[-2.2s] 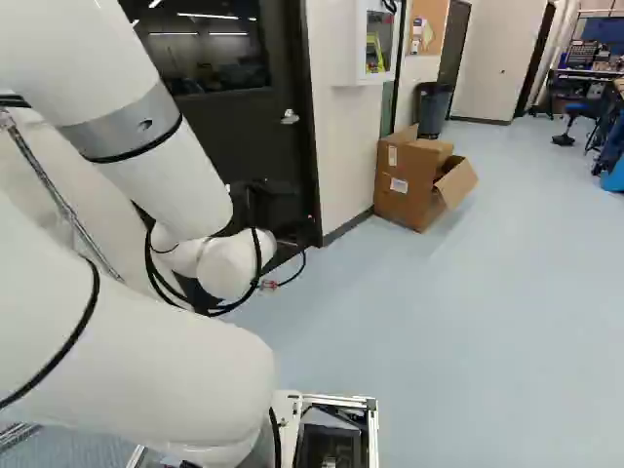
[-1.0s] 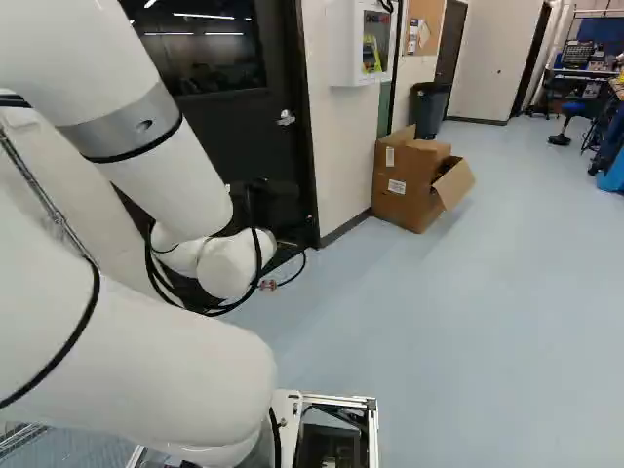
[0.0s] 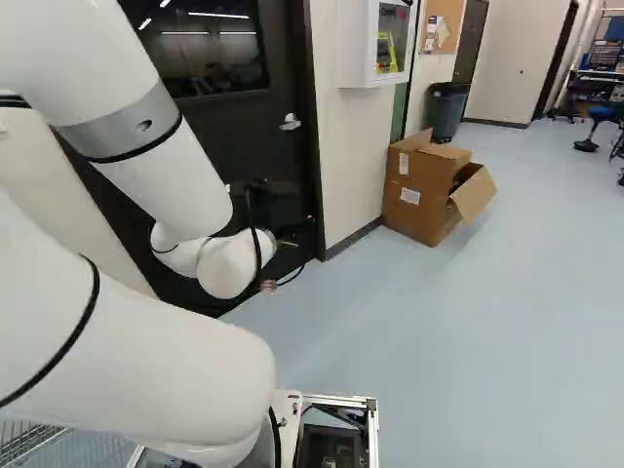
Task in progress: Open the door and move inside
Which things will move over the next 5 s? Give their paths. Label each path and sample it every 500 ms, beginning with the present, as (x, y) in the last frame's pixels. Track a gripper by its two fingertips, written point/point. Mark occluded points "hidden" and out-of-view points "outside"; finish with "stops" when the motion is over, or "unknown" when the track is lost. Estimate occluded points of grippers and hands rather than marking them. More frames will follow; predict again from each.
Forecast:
black door with window and lever handle: (204, 140) (216, 142) (223, 146) (215, 153) (202, 160) stops
black robot gripper: (263, 220)/(313, 220) (263, 220)/(313, 220) (263, 220)/(313, 220) (263, 220)/(313, 220) (264, 219)/(313, 219) (266, 211)/(314, 211) (268, 201)/(315, 201) (272, 185)/(317, 182) (274, 170)/(316, 162) (275, 159)/(313, 146) (276, 154)/(312, 137)

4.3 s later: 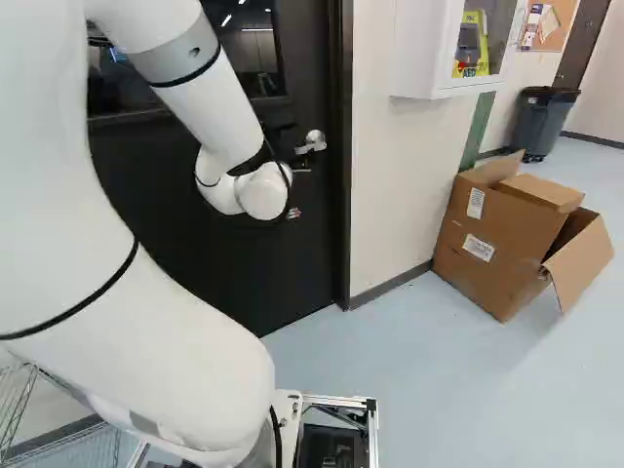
black robot gripper: (275, 161)/(314, 149) (276, 156)/(313, 141) (277, 150)/(311, 132) (278, 148)/(310, 128) (279, 156)/(309, 137) (279, 166)/(308, 147) (279, 174)/(308, 157) (281, 182)/(309, 167) (282, 188)/(312, 179) (281, 189)/(312, 181) (278, 185)/(310, 174)

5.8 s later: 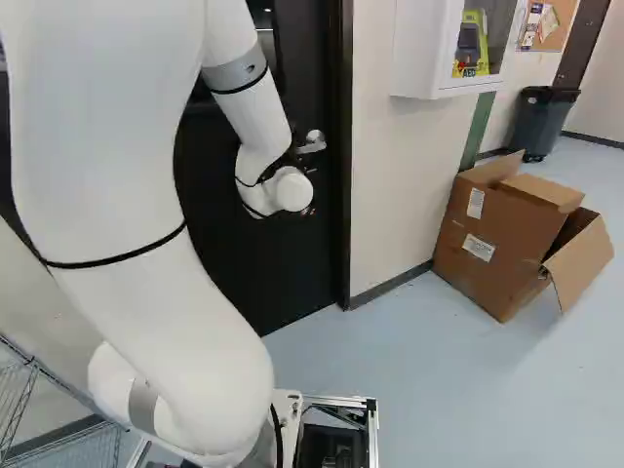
black robot gripper: (273, 178)/(306, 163) (274, 171)/(308, 152) (271, 162)/(305, 140) (270, 148)/(304, 126) (274, 136)/(307, 113) (275, 131)/(308, 107) (279, 141)/(309, 120) (281, 150)/(310, 130) (283, 159)/(311, 140) (285, 166)/(313, 148) (287, 170)/(315, 151)

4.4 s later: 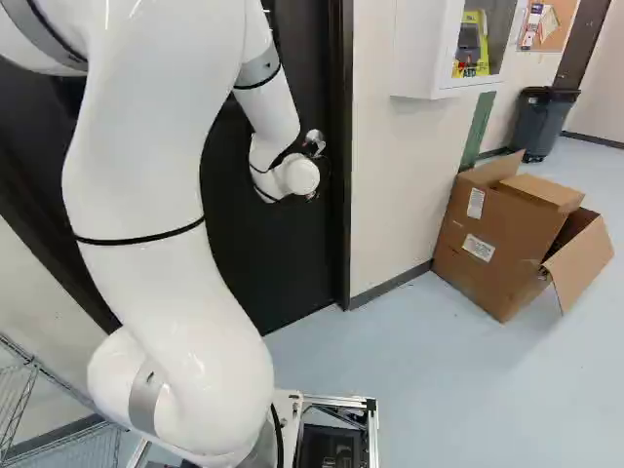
black door with window and lever handle: (202, 160) (201, 160) (198, 158) (194, 157) (191, 156) (187, 155) (183, 153) (179, 152) stops
black robot gripper: (285, 165)/(313, 147) (287, 169)/(314, 151) (290, 175)/(316, 158) (289, 177)/(314, 161) (287, 176)/(311, 161) (284, 173)/(306, 159) (280, 171)/(300, 158) (275, 171)/(295, 157) (272, 171)/(292, 157) (268, 172)/(289, 159) (265, 174)/(289, 161)

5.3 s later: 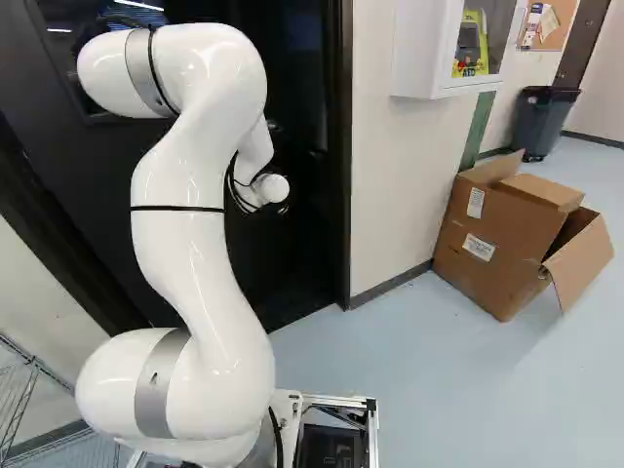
black door with window and lever handle: (177, 152) (177, 152) (177, 152) (177, 152) (177, 152) (177, 152) (177, 152) (177, 152) (176, 155) (176, 160) (181, 166)
black robot gripper: (263, 175)/(289, 163) (261, 179)/(291, 169) (262, 184)/(295, 176) (264, 190)/(300, 184) (266, 197)/(306, 193) (269, 206)/(312, 204) (270, 210)/(315, 209) stops

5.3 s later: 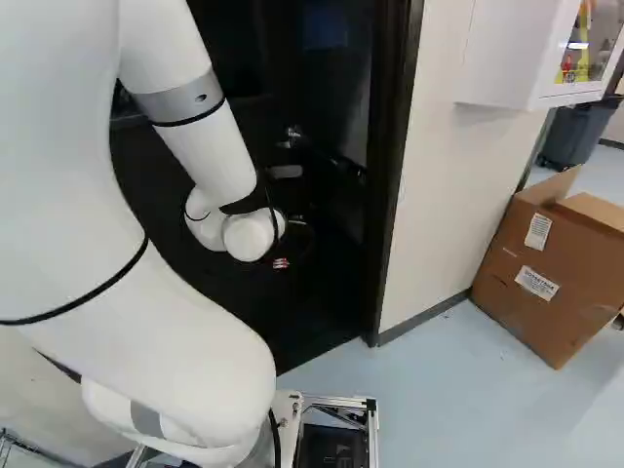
black door with window and lever handle: (183, 170) (186, 175) (186, 175) (186, 175) (186, 175) (185, 174) (180, 172) (174, 170) (167, 169) (160, 168) (153, 168)
black robot gripper: (270, 211)/(315, 210) (270, 211)/(315, 210) (268, 207)/(312, 206) (262, 203)/(305, 201) (255, 198)/(295, 196) (246, 195)/(285, 192) (237, 193)/(274, 190) (226, 191)/(262, 188) (216, 190)/(251, 186) (207, 189)/(241, 185) (199, 188)/(232, 183)

